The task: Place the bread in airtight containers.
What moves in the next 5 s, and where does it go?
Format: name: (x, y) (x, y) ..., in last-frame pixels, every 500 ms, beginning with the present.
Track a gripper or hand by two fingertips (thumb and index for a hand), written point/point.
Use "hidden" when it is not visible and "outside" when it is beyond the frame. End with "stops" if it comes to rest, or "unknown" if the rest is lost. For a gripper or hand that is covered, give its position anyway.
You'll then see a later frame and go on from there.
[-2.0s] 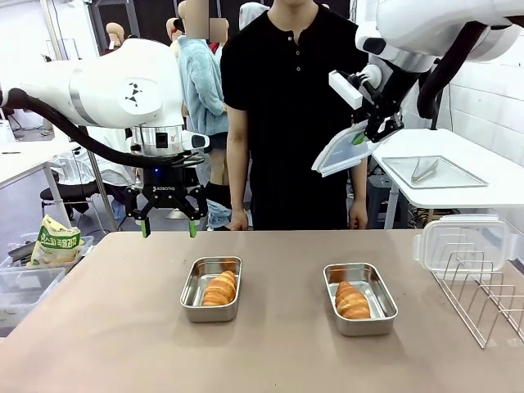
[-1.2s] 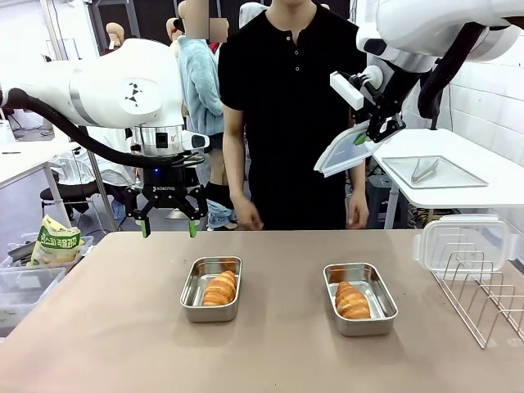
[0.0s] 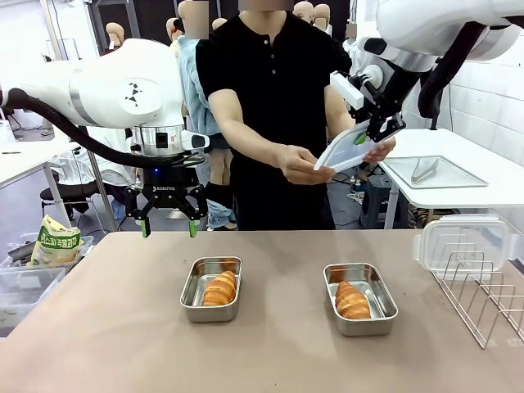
clear plastic snap lid: (349, 149) (350, 147) (347, 145) (347, 148) (341, 155) (332, 164) (289, 204) (238, 251) (210, 282) stops
hand on the left: (320, 163)/(334, 171) (319, 163)/(333, 170) (317, 160)/(332, 168) (316, 163)/(330, 171) (310, 170)/(322, 177) (301, 179)/(310, 186) (260, 212)/(258, 220) (212, 250)/(195, 260) (188, 283)/(169, 293) (189, 280)/(171, 288) (189, 280)/(178, 287)
hand on the right: (375, 136)/(365, 160) (376, 134)/(364, 159) (374, 135)/(363, 158) (374, 137)/(362, 159) (362, 139)/(352, 164) (343, 139)/(336, 171) (304, 183)/(306, 209) (261, 239)/(273, 255) (236, 275)/(251, 289) (236, 274)/(251, 291) (232, 277)/(246, 303)
robot's right gripper: (355, 143)/(357, 145) (354, 142)/(358, 146) (348, 133)/(367, 152) (347, 127)/(373, 153) stops

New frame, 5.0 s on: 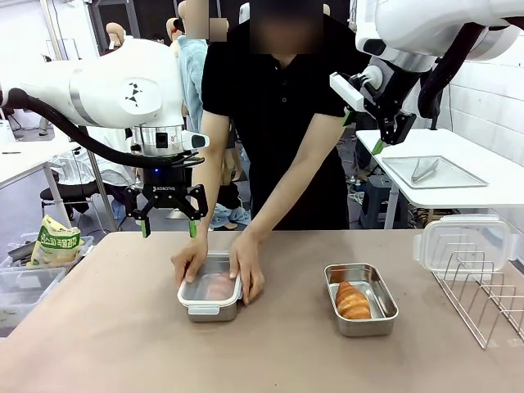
hand on the left: (189, 280)/(178, 287) (191, 280)/(178, 288) (188, 280)/(170, 287) (189, 279)/(172, 287) (191, 278)/(171, 292) (203, 272)/(183, 288) (223, 253)/(208, 259) (227, 234)/(214, 240) (235, 227)/(225, 234) (244, 230)/(236, 238) (260, 230)/(252, 238)
hand on the right: (232, 277)/(246, 303) (233, 277)/(245, 302) (230, 277)/(246, 289) (229, 276)/(250, 286) (230, 277)/(255, 293) (222, 283)/(239, 307) (217, 273)/(222, 293) (299, 237)/(308, 245) (345, 223)/(353, 227) (343, 225)/(350, 231) (350, 225)/(357, 231)
robot's right gripper: (347, 127)/(373, 153) (347, 127)/(373, 153) (347, 127)/(373, 153) (347, 127)/(373, 153) (347, 127)/(373, 153) (347, 127)/(373, 153) (347, 127)/(373, 153) (347, 127)/(373, 153) (347, 127)/(373, 153) (347, 127)/(373, 153) (394, 155)/(420, 177)

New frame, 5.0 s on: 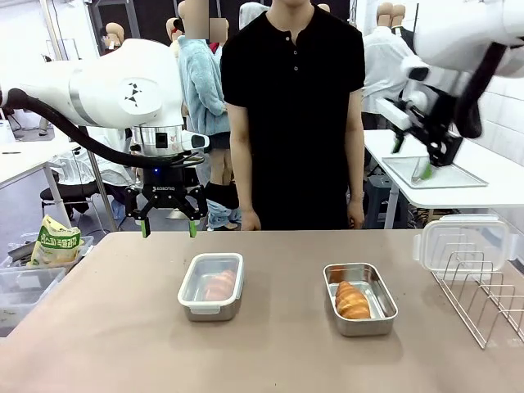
robot's right gripper: (394, 155)/(420, 177) (439, 186)/(464, 206) (457, 204)/(483, 224) (457, 202)/(482, 223) (456, 202)/(481, 222) (451, 206)/(475, 223) (449, 222)/(474, 236) (452, 236)/(477, 250) (451, 236)/(474, 250) (456, 241)/(465, 247) (460, 241)/(462, 243)

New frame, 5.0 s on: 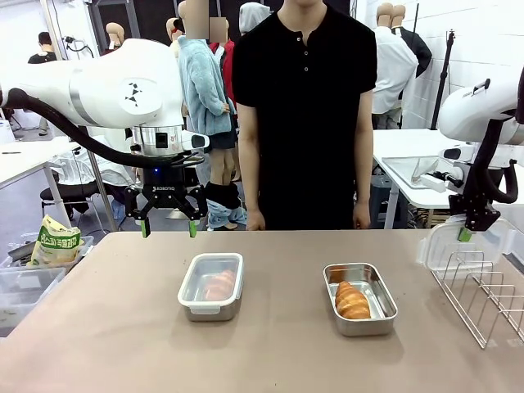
clear plastic snap lid: (467, 243) (469, 233) (479, 210) (424, 161) (368, 113) (363, 111) stops
hand on the left: (264, 230)/(256, 238) (264, 230)/(256, 238) (263, 230)/(255, 238) (261, 230)/(254, 238) (260, 230)/(252, 238) (255, 229)/(249, 237) (275, 223)/(268, 233) (334, 128)/(347, 136) stops
hand on the right: (355, 227)/(362, 232) (355, 227)/(362, 232) (355, 225)/(362, 231) (354, 226)/(361, 231) (352, 227)/(360, 232) (349, 224)/(358, 230) (352, 213)/(359, 221) (373, 102)/(368, 122) stops
robot's right gripper: (460, 241)/(462, 243) (463, 228)/(465, 229) (477, 202)/(479, 203) (432, 151)/(435, 152) (377, 108)/(379, 110) (367, 106)/(370, 108) (368, 106)/(370, 108) (368, 106)/(370, 108) (368, 106)/(370, 108) (368, 106)/(370, 108) (363, 99)/(377, 112)

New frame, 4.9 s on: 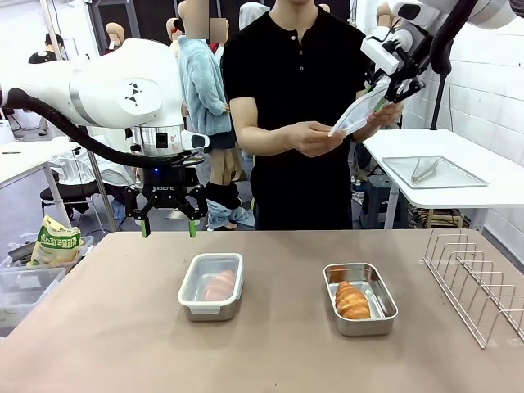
clear plastic snap lid: (361, 108) (361, 110) (360, 111) (359, 113) (349, 174) (346, 237) (362, 290) stops
hand on the left: (332, 129)/(345, 133) (330, 131)/(342, 135) (327, 133)/(339, 137) (324, 134)/(337, 138) (320, 182)/(317, 194) (321, 234)/(305, 253) (337, 286)/(322, 307) (343, 291)/(331, 304) (369, 310)/(363, 324) (343, 296)/(339, 308) (282, 259)/(276, 269)
hand on the right: (376, 100)/(368, 120) (374, 99)/(366, 122) (373, 99)/(363, 124) (371, 98)/(360, 126) (363, 161)/(368, 179) (359, 223)/(379, 232) (374, 273)/(396, 280) (378, 281)/(389, 286) (362, 270)/(368, 280) (352, 256)/(357, 266) (347, 239)/(353, 248)
robot's right gripper: (364, 101)/(375, 111) (361, 92)/(384, 114) (361, 95)/(389, 118) stops

